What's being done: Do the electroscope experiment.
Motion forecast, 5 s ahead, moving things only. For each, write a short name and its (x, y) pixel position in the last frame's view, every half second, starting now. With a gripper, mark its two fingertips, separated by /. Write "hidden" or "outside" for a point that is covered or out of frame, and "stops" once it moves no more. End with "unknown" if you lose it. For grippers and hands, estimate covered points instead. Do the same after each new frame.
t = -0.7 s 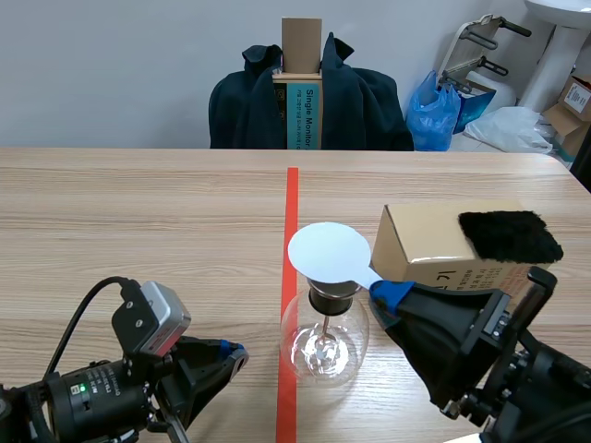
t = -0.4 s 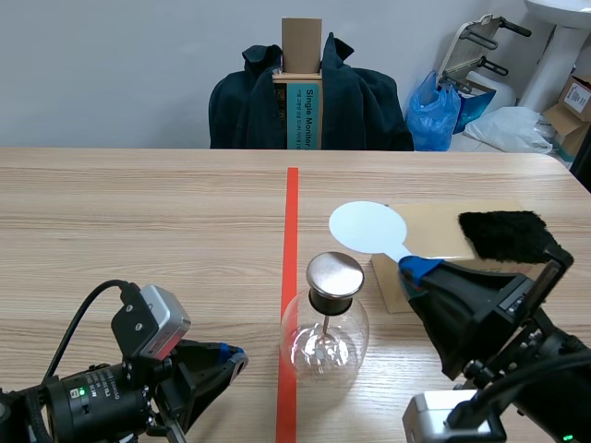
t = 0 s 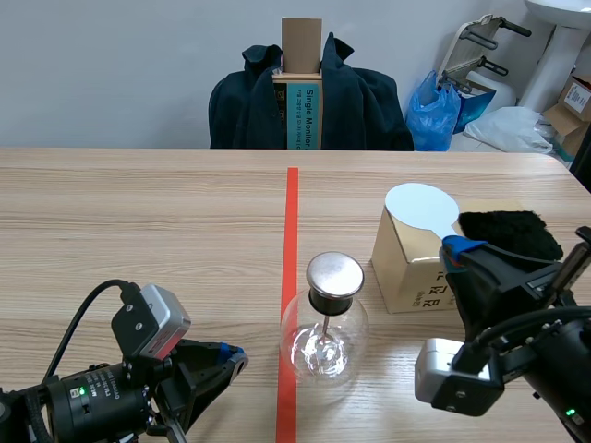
white round paddle with red-taped handle: (429, 216) (388, 232) (355, 252) (343, 262) (407, 225) (434, 220) (438, 236) (440, 246) stops
robot's left gripper: (241, 358)/(241, 358) (242, 354)/(242, 354) (242, 354)/(242, 354) (242, 354)/(242, 354) (242, 354)/(242, 354) (242, 354)/(242, 354) (243, 357)/(243, 357) (182, 369)/(182, 369) (134, 316)/(190, 425) (130, 311)/(189, 416) (130, 310)/(189, 415)
robot's right gripper: (447, 246)/(447, 245) (418, 260)/(419, 259) (376, 298)/(377, 297) (370, 306)/(370, 305) (422, 258)/(423, 256) (478, 233)/(479, 232) (459, 233)/(460, 232) (452, 268)/(452, 267) (457, 276)/(464, 257) (456, 300)/(501, 228) (578, 271)/outside

